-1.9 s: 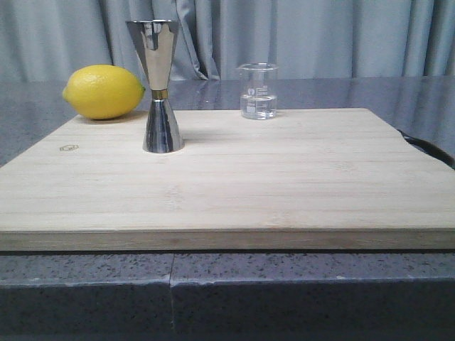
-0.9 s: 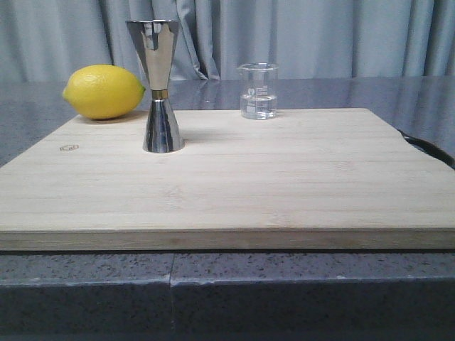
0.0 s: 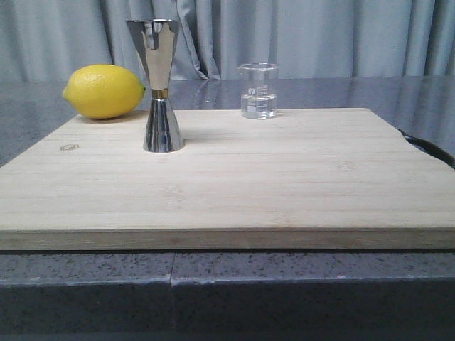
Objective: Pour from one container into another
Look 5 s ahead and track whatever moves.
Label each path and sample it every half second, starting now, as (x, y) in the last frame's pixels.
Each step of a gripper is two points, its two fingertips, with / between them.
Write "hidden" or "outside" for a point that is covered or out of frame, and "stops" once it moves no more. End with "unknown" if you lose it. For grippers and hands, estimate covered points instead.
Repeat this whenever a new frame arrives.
robot's left gripper: outside outside outside outside outside outside outside (34, 44)/(55, 46) (105, 84)/(116, 83) (126, 81)/(136, 79) (149, 86)/(159, 86)

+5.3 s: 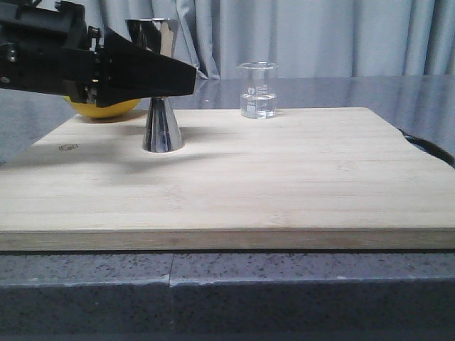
steel hourglass jigger: (158, 85) (158, 85) (158, 84) (157, 63) (155, 31) (154, 25) stops
robot's left gripper: (180, 79)/(191, 80) (185, 82)/(192, 83) (186, 82)/(191, 83) (185, 43)/(189, 42) (183, 18)/(188, 16) stops
robot's right gripper: outside outside outside outside outside outside outside (324, 11)/(377, 11) (276, 53)/(323, 52) (238, 77)/(279, 74) (220, 93)/(259, 90)

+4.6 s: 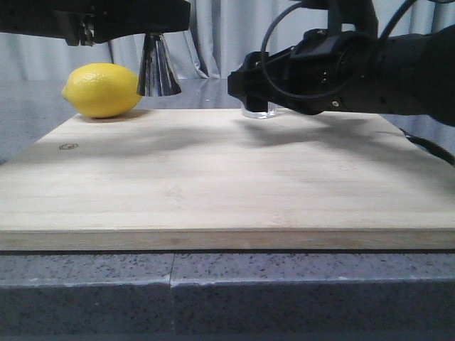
robot's right gripper: (233, 84)/(273, 80) (220, 93)/(258, 89) (232, 99)/(260, 95) (231, 80)/(257, 76) outside outside outside outside outside outside outside

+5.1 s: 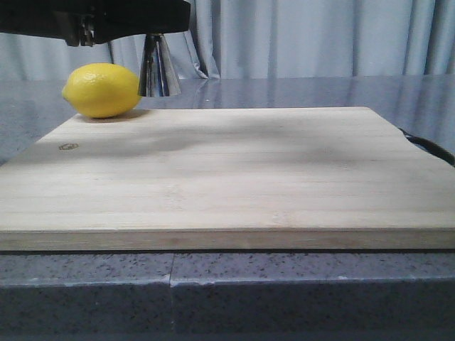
robot's right gripper: outside outside outside outside outside outside outside outside outside outside (340, 24)/(360, 16)

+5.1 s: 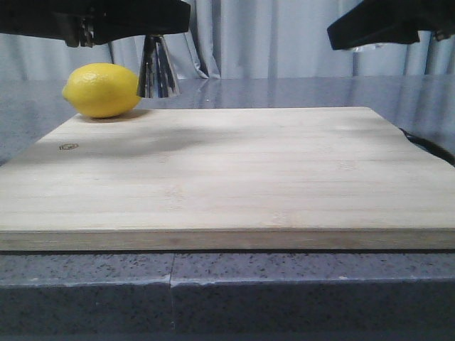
steel hourglass jigger: (154, 26) (154, 26) (154, 26) (154, 26) (154, 26) (154, 26) (154, 26) (154, 26) (154, 26) (154, 26) (168, 52)
small glass beaker: (361, 20) (339, 63) (342, 87) (346, 92) (348, 94) stops
robot's left gripper: (183, 19)/(188, 18) (183, 19)/(188, 18) (183, 19)/(188, 18) (183, 19)/(188, 18) (183, 19)/(188, 18) (183, 19)/(188, 18) (183, 19)/(188, 18) (183, 19)/(188, 18) (183, 19)/(188, 18) (183, 19)/(188, 18) (203, 53)/(207, 52)
robot's right gripper: (333, 42)/(351, 34) (316, 86)/(334, 79) (318, 107)/(336, 100) (319, 109)/(341, 101) (321, 91)/(347, 82) (336, 45)/(362, 38) outside outside outside outside outside

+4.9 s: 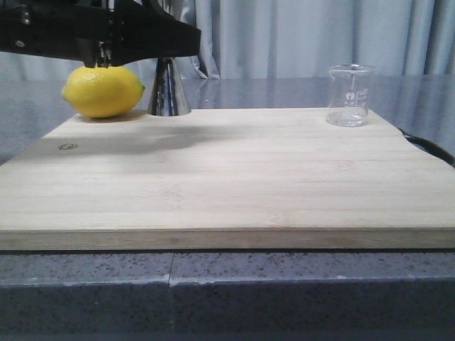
steel hourglass jigger: (165, 46) (181, 80) (182, 82) stops
robot's left gripper: (197, 45)/(202, 44) (210, 82)/(215, 82) (209, 83)/(216, 83) (203, 70)/(215, 70) (135, 51)/(148, 61) outside outside stops

